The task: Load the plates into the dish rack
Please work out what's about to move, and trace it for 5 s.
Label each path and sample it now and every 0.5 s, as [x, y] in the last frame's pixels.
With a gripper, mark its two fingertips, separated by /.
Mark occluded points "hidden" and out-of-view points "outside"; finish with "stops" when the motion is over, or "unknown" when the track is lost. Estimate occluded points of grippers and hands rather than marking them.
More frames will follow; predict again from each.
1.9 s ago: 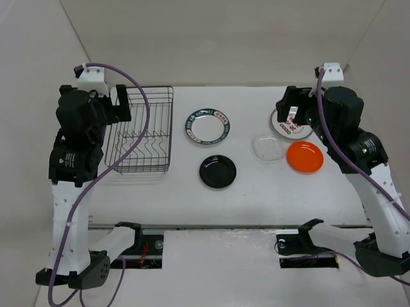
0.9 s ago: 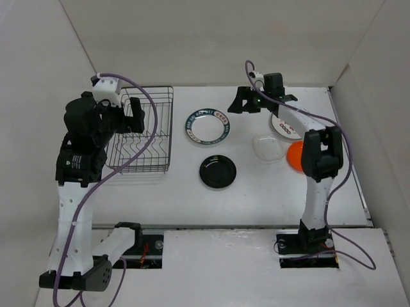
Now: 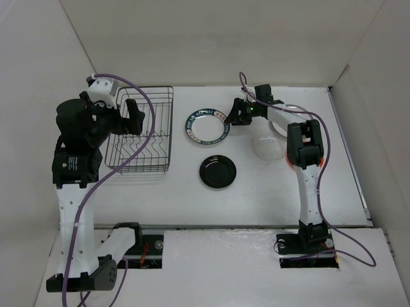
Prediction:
white plate with green lettered rim: [208, 127] [206, 129] [217, 112] [202, 103] [187, 102] [138, 108] hidden [111, 119] [113, 124] [118, 137] [119, 137]
robot's left gripper: [115, 107]/[144, 112] [116, 108]/[145, 114] [139, 98]/[161, 103] [175, 88]/[193, 96] [184, 94]/[186, 95] [122, 102]/[125, 103] [93, 120]/[96, 120] [101, 119]/[104, 119] [103, 125]/[105, 125] [108, 136]/[110, 136] [100, 122]/[125, 124]
robot's right gripper: [224, 123]/[232, 125] [224, 127]/[224, 127] [235, 111]/[235, 111] [221, 88]/[221, 88] [213, 93]/[222, 90] [224, 94]/[237, 95] [217, 107]/[231, 106] [216, 107]/[230, 106] [214, 108]/[228, 107] [215, 108]/[228, 107] [278, 97]/[293, 106]

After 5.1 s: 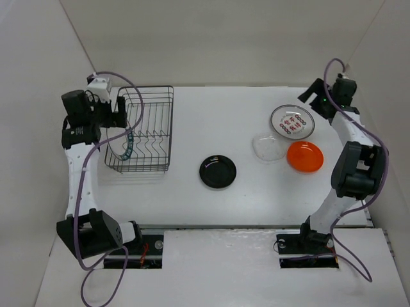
white plate with red pattern: [292, 122] [292, 122] [291, 121] [282, 110] [255, 83] [232, 92] [183, 86] [127, 93] [125, 116] [126, 129] [127, 136]
robot's left gripper: [100, 111]/[126, 114] [121, 97]/[142, 103] [130, 98]/[149, 104] [133, 92]/[152, 98] [191, 86]/[203, 96] [205, 92]/[212, 99] [179, 93]/[180, 93] [109, 98]/[111, 98] [110, 124]/[112, 124] [112, 131]/[113, 131] [113, 132]/[121, 132]
robot's right gripper: [298, 97]/[313, 108] [307, 116]/[319, 128] [305, 126]/[309, 131] [304, 124]/[304, 124] [274, 85]/[274, 85] [251, 92]/[251, 92] [243, 91]/[251, 89] [236, 97]/[250, 98] stops

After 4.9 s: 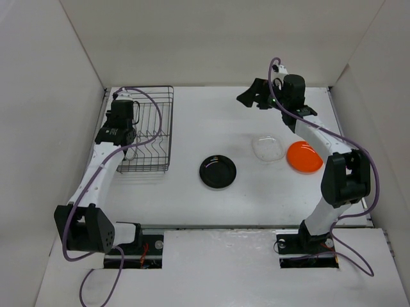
black plate: [218, 171] [218, 171] [218, 171] [217, 173] [212, 146] [210, 122] [206, 110] [171, 102] [142, 108] [142, 119] [144, 127]
robot's left gripper: [113, 133]/[119, 133] [110, 106]/[138, 108] [118, 88]/[147, 92] [120, 89]/[148, 94] [138, 90]/[163, 96] [180, 94]/[197, 104] [197, 106]/[197, 106] [181, 108]/[182, 109] [115, 108]/[116, 108] [119, 119]/[121, 119] [127, 129]/[128, 129]
robot's right gripper: [238, 97]/[252, 98] [231, 129]/[242, 126] [221, 157]/[228, 154] [223, 164]/[226, 162] [222, 156]/[222, 156] [225, 106]/[225, 106] [229, 105]/[229, 105] [223, 103]/[238, 100] [231, 106]/[248, 106] [232, 110]/[249, 110] [235, 112]/[253, 112]

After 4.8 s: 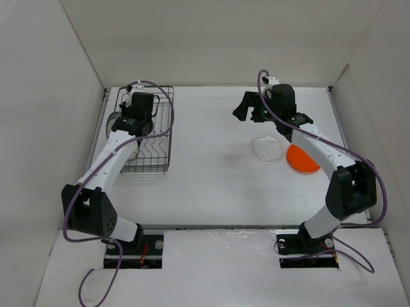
black plate: [144, 123] [144, 133] [143, 141] stops
clear glass plate: [268, 148] [268, 148] [268, 148] [269, 147] [272, 143] [271, 140] [269, 133] [268, 132] [268, 132] [267, 132] [258, 131]
robot's left gripper: [123, 124]/[124, 124] [129, 130]/[136, 130] [130, 108]/[156, 112] [136, 107]/[161, 113] [136, 108]/[162, 114] [137, 108]/[162, 114] [132, 107]/[158, 113] [133, 109]/[158, 115] [137, 109]/[162, 115] [138, 109]/[162, 116] [146, 102]/[170, 108]
robot's right gripper: [234, 112]/[251, 112] [247, 110]/[265, 110] [270, 124]/[285, 125] [269, 135]/[280, 136] [268, 138]/[280, 139] [259, 135]/[271, 136] [248, 123]/[260, 123] [261, 112]/[275, 112] [275, 122]/[288, 124] [276, 131]/[283, 132] [276, 132]/[276, 132]

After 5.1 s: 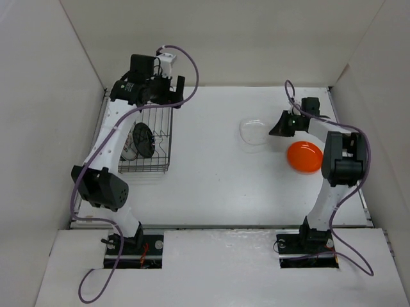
clear glass plate: [255, 131] [224, 111] [219, 113] [147, 116] [144, 130] [144, 136] [145, 131] [146, 136] [149, 140] stops
robot's left gripper: [161, 95]/[184, 102] [205, 98]/[220, 105] [211, 106]/[212, 106] [140, 107]/[142, 107] [130, 123]/[133, 124] [135, 126]/[137, 126] [135, 117]/[137, 118] [137, 122]/[140, 122] [133, 125]/[157, 128] [155, 105]/[177, 113] [161, 110]/[182, 118]
robot's right gripper: [270, 133]/[270, 133] [239, 109]/[239, 109] [229, 110]/[242, 107] [231, 116]/[248, 116] [229, 120]/[246, 118] [229, 125]/[245, 123] [227, 127]/[243, 126] [227, 128]/[244, 126] [246, 120]/[264, 121] [304, 144]/[320, 158] [304, 160]/[318, 177]

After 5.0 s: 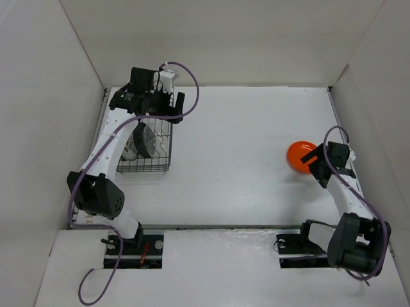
orange plate: [305, 157] [305, 157] [292, 155] [291, 152] [278, 143] [256, 135] [244, 136] [230, 128] [168, 117] [152, 123] [156, 137]
robot's left gripper: [161, 110]/[182, 118] [162, 109]/[183, 118] [163, 103]/[183, 113] [165, 103]/[185, 112] [187, 101]/[204, 113] [226, 117]/[233, 128] [234, 124]/[238, 133] [229, 125]/[230, 126] [148, 104]/[150, 104] [142, 115]/[143, 115] [148, 129]/[149, 129]
robot's right gripper: [304, 160]/[318, 177] [303, 166]/[312, 177] [307, 166]/[307, 166] [305, 164]/[305, 164] [305, 142]/[305, 142] [275, 134]/[275, 134] [263, 134]/[263, 134] [258, 127]/[272, 126] [252, 135]/[269, 139] [248, 134]/[266, 137] [248, 135]/[265, 138]

